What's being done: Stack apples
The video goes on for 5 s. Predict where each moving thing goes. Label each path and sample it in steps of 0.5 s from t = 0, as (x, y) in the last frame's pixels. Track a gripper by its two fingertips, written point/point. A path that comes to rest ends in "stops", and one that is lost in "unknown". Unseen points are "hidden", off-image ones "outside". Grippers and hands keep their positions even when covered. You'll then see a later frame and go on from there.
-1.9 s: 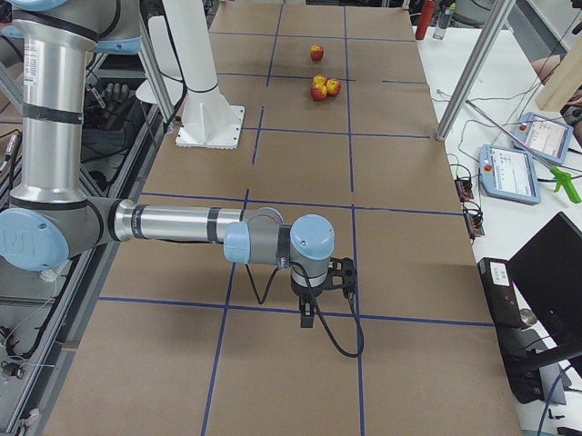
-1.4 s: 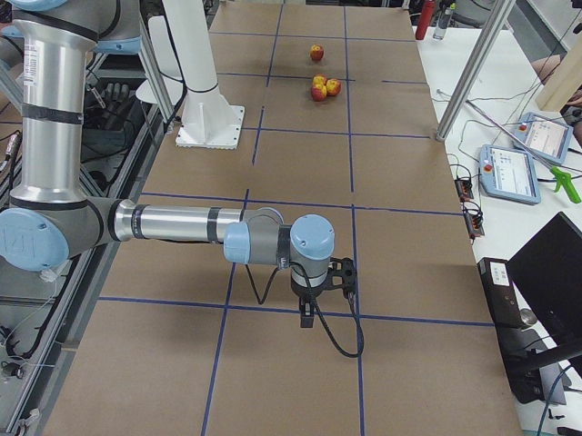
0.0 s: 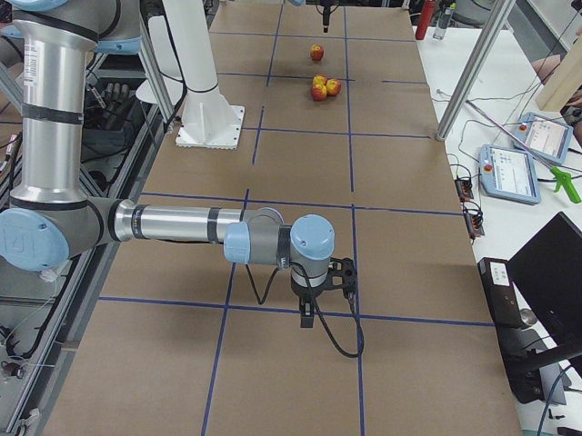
red-yellow apple: (316, 53) (316, 53) (317, 53) (320, 53) (324, 53) (327, 54) (324, 69) (324, 71) stops
right gripper: (326, 33)/(326, 26) (320, 45)/(321, 39) (316, 56)/(317, 50) (320, 56)/(320, 50) (324, 56)/(324, 50) (327, 58)/(327, 51) (326, 74)/(325, 67) (326, 76)/(325, 69) stops

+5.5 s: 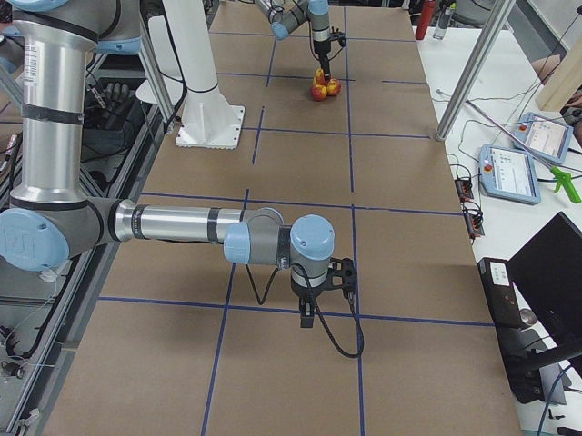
right gripper: (327, 81)/(326, 73) (326, 51)/(324, 43) (324, 20)/(323, 14) outside outside outside outside outside outside outside outside

